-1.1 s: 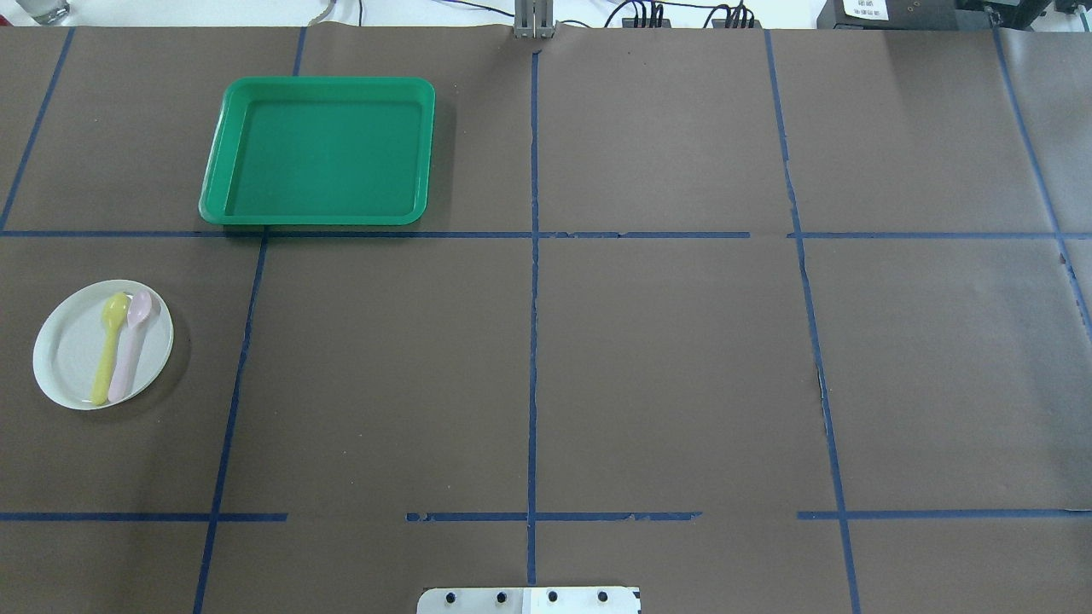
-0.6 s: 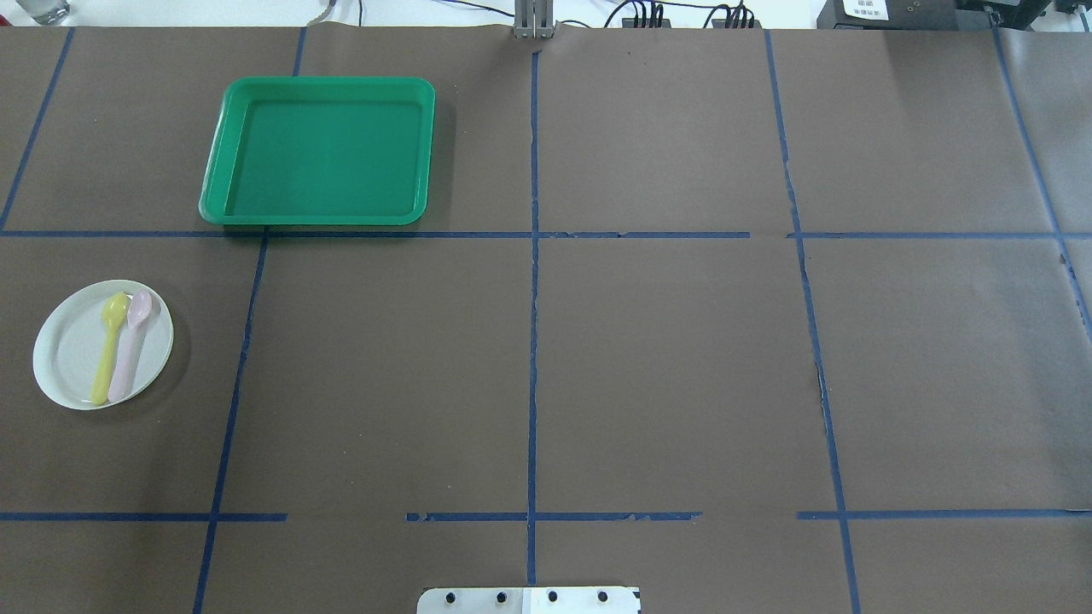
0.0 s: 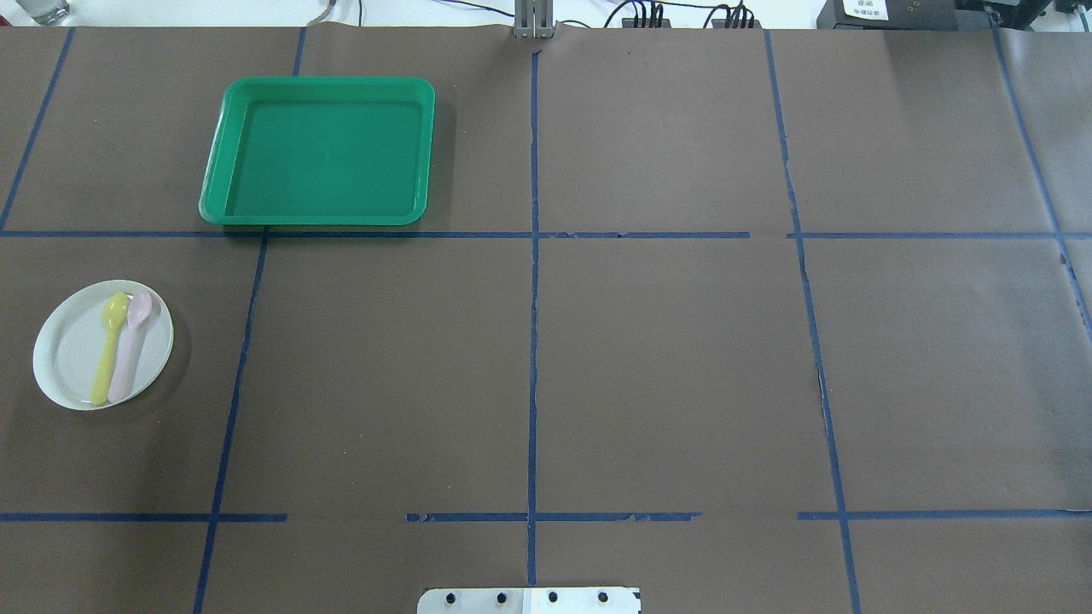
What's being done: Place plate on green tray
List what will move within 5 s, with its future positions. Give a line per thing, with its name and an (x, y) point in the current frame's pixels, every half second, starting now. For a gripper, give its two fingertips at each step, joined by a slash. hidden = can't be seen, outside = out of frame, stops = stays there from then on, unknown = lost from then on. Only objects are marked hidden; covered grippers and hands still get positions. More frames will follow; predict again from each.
white plate: (102, 345) (102, 345) (102, 345) (102, 345) (102, 346) (113, 331) (167, 250) (221, 169) (266, 138) (308, 131) (312, 143)
yellow spoon: (109, 345) (109, 345) (109, 345) (109, 345) (109, 346) (120, 331) (174, 251) (228, 170) (272, 139) (311, 133) (314, 145)
pink spoon: (130, 343) (130, 343) (130, 343) (130, 343) (130, 344) (140, 331) (194, 248) (247, 164) (290, 132) (328, 125) (332, 136)
robot's left gripper: outside outside/(8, 302) outside/(49, 329) (3, 351)/(61, 345) (27, 356)/(57, 353) (47, 354)/(49, 354) (90, 282)/(92, 281) (155, 193)/(156, 192) (217, 143)/(219, 142) (252, 158)/(253, 157) (228, 175)/(252, 158)

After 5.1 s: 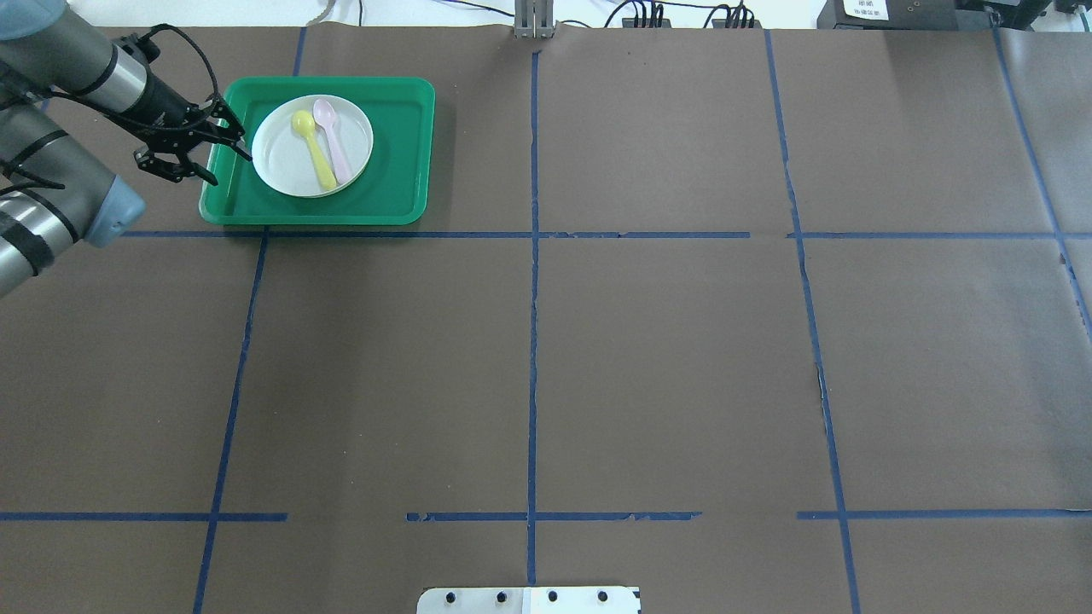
robot's left gripper: (214, 180)/(244, 159) (92, 223)/(134, 202) outside/(22, 258) outside outside outside outside outside outside stops

